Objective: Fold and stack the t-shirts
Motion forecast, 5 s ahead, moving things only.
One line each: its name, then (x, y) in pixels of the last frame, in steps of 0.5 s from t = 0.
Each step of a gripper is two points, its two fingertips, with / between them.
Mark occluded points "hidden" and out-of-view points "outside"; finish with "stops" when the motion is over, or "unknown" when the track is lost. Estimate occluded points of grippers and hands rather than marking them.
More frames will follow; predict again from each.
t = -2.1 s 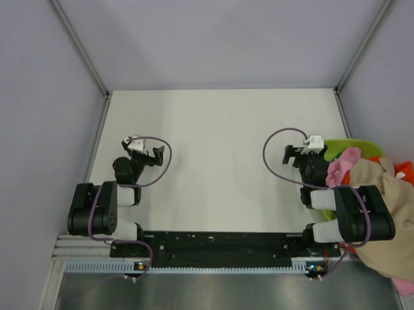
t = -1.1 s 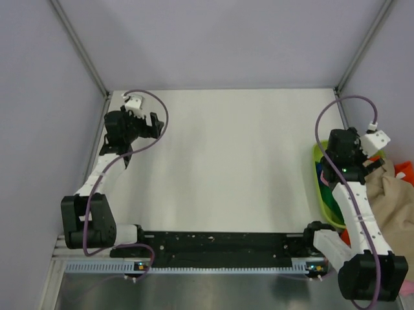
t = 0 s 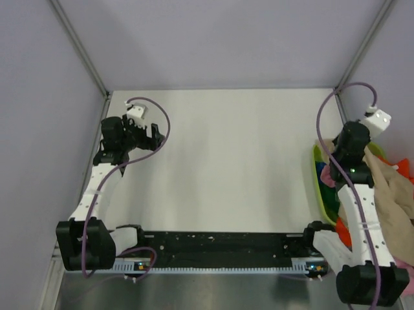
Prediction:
tan t-shirt: (378, 203) (242, 147) (205, 154) (217, 157) (219, 156) (219, 156) (218, 157) (217, 159) (227, 160) (210, 146) (205, 150)
robot's left gripper: (146, 130)/(164, 136) (133, 130)/(153, 134) (131, 132)/(150, 135) (142, 139)/(158, 145) (145, 145)/(161, 152) (143, 157)/(158, 164) (144, 161)/(158, 168) (176, 156)/(188, 172) (202, 172)/(202, 172) (165, 119)/(165, 119) (149, 131)/(149, 131)
robot's right gripper: (350, 132)/(351, 133) (219, 114)/(220, 114) (236, 124)/(236, 124) (248, 132)/(262, 130) (233, 141)/(252, 129) (214, 176)/(222, 166) (216, 182)/(216, 181) (218, 166)/(218, 166) (235, 158)/(236, 158) (237, 123)/(238, 122) (254, 155)/(255, 154)

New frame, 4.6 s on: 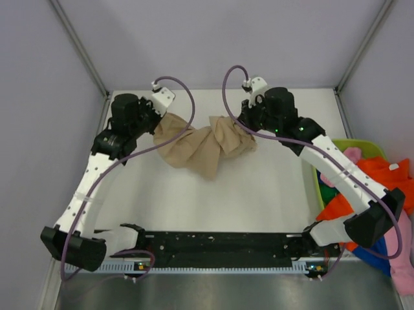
tan t-shirt: (202, 143) (206, 152) (210, 160) (210, 162) (205, 161) (192, 157) (183, 154) (188, 151) (204, 142) (216, 156) (209, 179)
robot's left gripper: (159, 114)/(159, 114) (147, 130)/(147, 130) (154, 132)/(154, 132) (156, 133)/(156, 133) (125, 120)/(125, 120) (120, 101)/(135, 107) (143, 176)/(149, 193) (139, 180)/(141, 187) (121, 127)/(121, 127) (67, 130)/(67, 130) (100, 121)/(100, 121)
robot's right gripper: (237, 120)/(238, 120) (253, 161)/(266, 158) (241, 162)/(260, 157) (230, 170)/(242, 168) (242, 156)/(243, 156) (237, 148)/(238, 147) (242, 144)/(243, 144) (244, 145)/(244, 144) (265, 120)/(265, 120) (328, 115)/(329, 115) (284, 91)/(284, 91)

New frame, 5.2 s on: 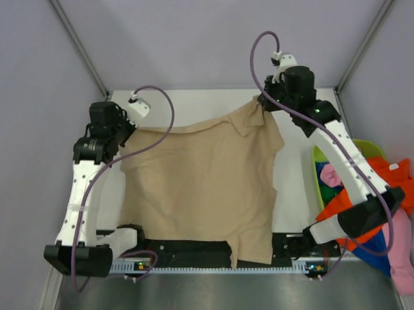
tan t-shirt: (204, 181) (207, 162) (206, 164) (202, 158) (209, 159) (204, 163) (200, 172) (199, 165) (195, 163) (193, 162) (191, 159)
robot's left gripper: (122, 129)/(122, 129) (136, 131)/(136, 131) (133, 127)/(133, 127) (121, 116)/(121, 116) (74, 109)/(74, 109) (94, 110)/(94, 110) (138, 124)/(138, 124) (138, 120)/(138, 120) (132, 107)/(141, 113) (125, 125)/(137, 137) (121, 175)/(128, 189)
robot's right gripper: (259, 97)/(260, 97) (257, 107)/(258, 107) (255, 115)/(256, 115) (261, 115)/(262, 115) (300, 109)/(301, 109) (298, 93)/(299, 93) (249, 116)/(250, 116) (247, 108)/(250, 109) (256, 124)/(271, 126) (259, 163)/(276, 163) (254, 161)/(255, 161)

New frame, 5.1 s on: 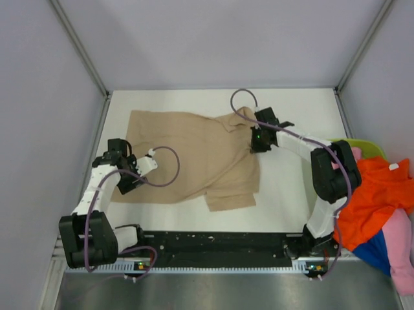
tan t-shirt: (190, 158) (190, 156) (190, 156) (191, 151) (210, 145) (199, 148) (197, 63) (192, 129) (188, 187) (189, 184) (190, 180)
robot's left gripper: (121, 176)/(128, 190) (113, 191)/(119, 206) (112, 199)/(113, 200) (110, 177)/(110, 177) (82, 153)/(82, 153) (100, 121)/(100, 121) (70, 46)/(70, 46) (102, 152)/(102, 152) (99, 199)/(99, 199) (97, 197)/(97, 197) (93, 197)/(93, 197)
robot's right gripper: (252, 152)/(253, 152) (260, 157)/(275, 157) (252, 188)/(262, 187) (253, 173)/(254, 173) (305, 137)/(306, 137) (277, 85)/(277, 85) (317, 11)/(318, 11) (265, 159)/(265, 159) (246, 201)/(246, 201) (243, 176)/(243, 176) (246, 172)/(247, 171)

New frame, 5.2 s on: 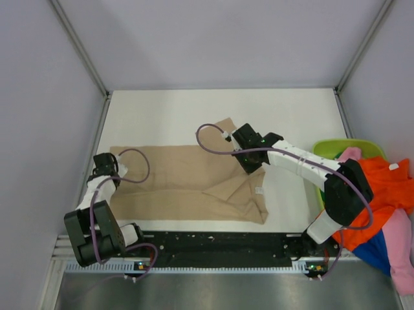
robot's left gripper: (93, 199)/(93, 199) (85, 184)/(91, 187) (95, 177)/(103, 182) (195, 183)/(196, 192) (223, 193)/(223, 198) (220, 186)/(220, 186) (206, 167)/(208, 171) (168, 154)/(175, 163) (113, 212)/(121, 222) (107, 218)/(115, 226) (104, 154)/(116, 159)
robot's right gripper: (248, 170)/(248, 170) (242, 170)/(246, 167) (251, 164)/(261, 162) (256, 205)/(257, 205) (261, 204)/(262, 204) (251, 202)/(251, 202) (257, 206)/(257, 206) (258, 192)/(271, 194) (263, 212)/(272, 215) (275, 209)/(276, 209) (256, 137)/(275, 143)

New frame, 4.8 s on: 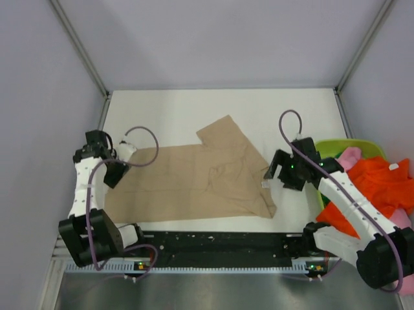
tan t-shirt: (193, 178) (193, 178) (193, 178) (193, 179) (192, 181) (191, 189) (190, 194) stops
robot's left gripper: (105, 179)/(115, 186) (107, 145)/(119, 146) (110, 151)/(121, 151) (119, 152)/(120, 152) (114, 149)/(114, 149) (110, 170)/(110, 170) (104, 178)/(104, 178) (96, 178)/(106, 183) (202, 179)/(202, 191) (218, 201)/(217, 210) (212, 200)/(212, 200)
robot's right gripper: (265, 177)/(284, 186) (237, 109)/(253, 109) (220, 122)/(233, 119) (220, 126)/(220, 126) (233, 141)/(234, 141) (252, 174)/(252, 174) (254, 185)/(254, 185) (251, 195)/(252, 195) (252, 195)/(252, 195) (250, 195)/(251, 195) (248, 200)/(249, 200)

